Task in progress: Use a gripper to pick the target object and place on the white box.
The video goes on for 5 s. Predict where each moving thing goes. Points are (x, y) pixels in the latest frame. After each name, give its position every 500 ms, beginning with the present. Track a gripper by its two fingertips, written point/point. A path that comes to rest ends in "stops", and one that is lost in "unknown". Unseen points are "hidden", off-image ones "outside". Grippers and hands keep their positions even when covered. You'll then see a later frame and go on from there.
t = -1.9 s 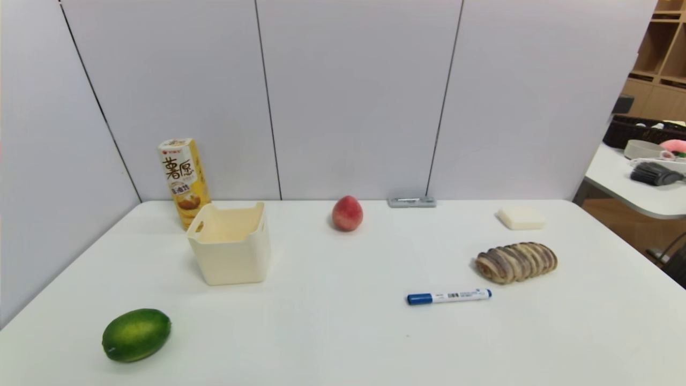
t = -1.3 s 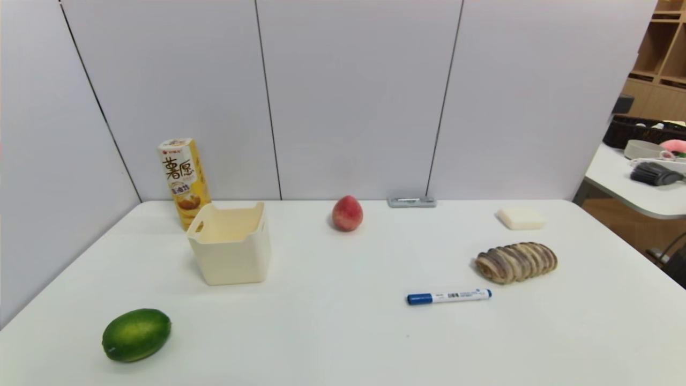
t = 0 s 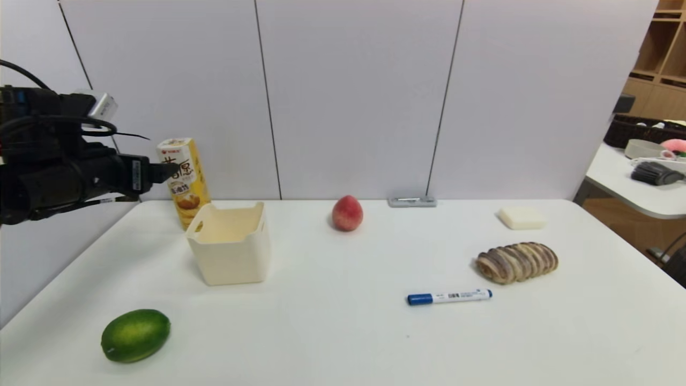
yellow and white chip box: (187, 184) (187, 184) (187, 184) (187, 184) (187, 184) (187, 184) (185, 183) (170, 163) (166, 148) (179, 148) (209, 164)
robot's left gripper: (113, 155)/(170, 161) (147, 144)/(195, 146) (155, 154)/(200, 155) (155, 156)/(199, 157) (157, 157)/(200, 157) (160, 157)/(200, 157) (169, 157)/(191, 157) (156, 135)/(180, 136) (127, 88)/(156, 90) (156, 101)/(186, 105) (191, 121)/(219, 126)

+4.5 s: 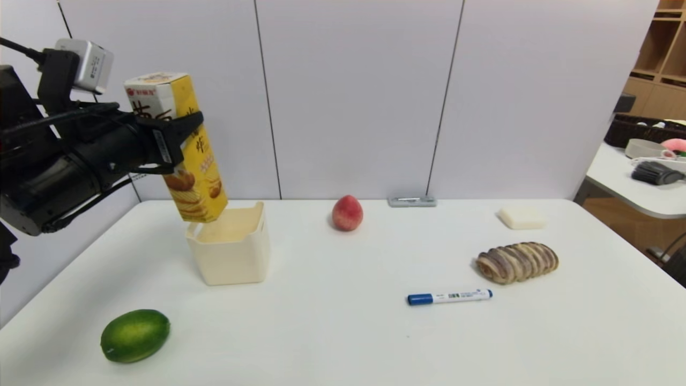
yellow and white chip box: (180, 148) (210, 165) (222, 182) (231, 198) (235, 217) stops
robot's left gripper: (159, 104)/(189, 108) (193, 123)/(220, 128) (208, 139)/(233, 143) (216, 156)/(241, 160) (209, 157)/(247, 163) (173, 131)/(224, 136) (55, 133)/(129, 135) outside/(31, 262) outside/(32, 374) outside outside

